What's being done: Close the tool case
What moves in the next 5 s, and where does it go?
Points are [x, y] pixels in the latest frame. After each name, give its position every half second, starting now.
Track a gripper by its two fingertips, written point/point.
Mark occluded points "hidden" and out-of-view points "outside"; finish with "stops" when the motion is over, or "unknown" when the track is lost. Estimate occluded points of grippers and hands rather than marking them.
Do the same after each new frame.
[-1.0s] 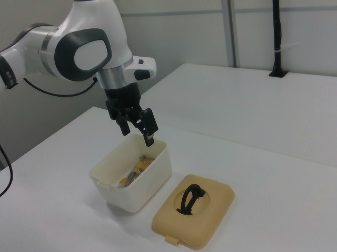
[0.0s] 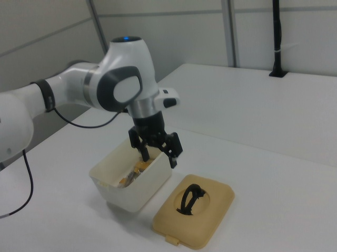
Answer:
tan lid with black handle: [193, 211] [193, 211] [193, 211] [194, 211] [198, 211] [194, 198] [186, 176] [166, 165] [138, 159] [128, 157] [128, 158]
gripper: [174, 166]/[149, 161] [193, 190]/[169, 182] [198, 199]/[179, 193] [198, 201]/[188, 198] [196, 200]/[194, 199] [194, 184]/[191, 183] [188, 160]/[185, 159] [155, 149]/[153, 148] [128, 146]/[126, 145] [122, 146]/[120, 145] [124, 146]/[122, 145]

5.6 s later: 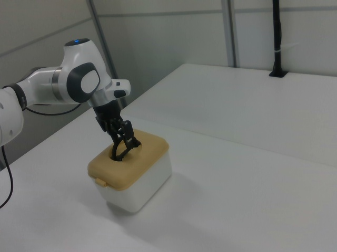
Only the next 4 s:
gripper: [131, 147]/[119, 143] [142, 136]/[124, 129] [154, 137]/[136, 128] [143, 151]/[123, 141] [145, 152]/[125, 141] [147, 154]/[127, 143] stops

